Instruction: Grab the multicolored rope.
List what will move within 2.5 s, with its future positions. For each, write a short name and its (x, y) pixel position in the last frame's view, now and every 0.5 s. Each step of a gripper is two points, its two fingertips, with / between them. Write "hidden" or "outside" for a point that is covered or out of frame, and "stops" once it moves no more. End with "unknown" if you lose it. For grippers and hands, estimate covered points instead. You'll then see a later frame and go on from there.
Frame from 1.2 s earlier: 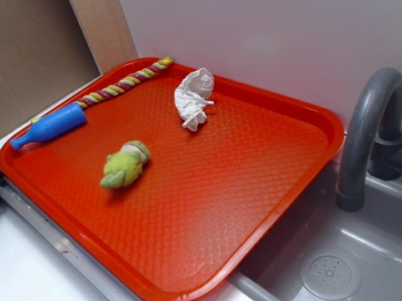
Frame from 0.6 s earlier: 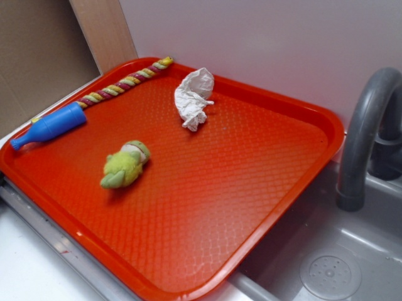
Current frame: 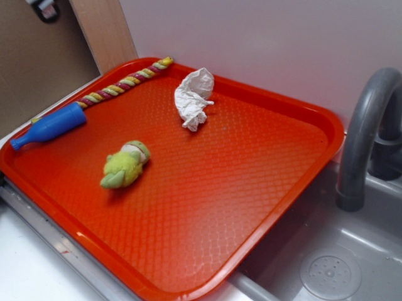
robot's right gripper: outside/(55, 13) (78, 40)/(86, 59) (94, 66)/(105, 81) (124, 86)/(134, 102) (131, 89)/(139, 101) (115, 89)/(120, 98)

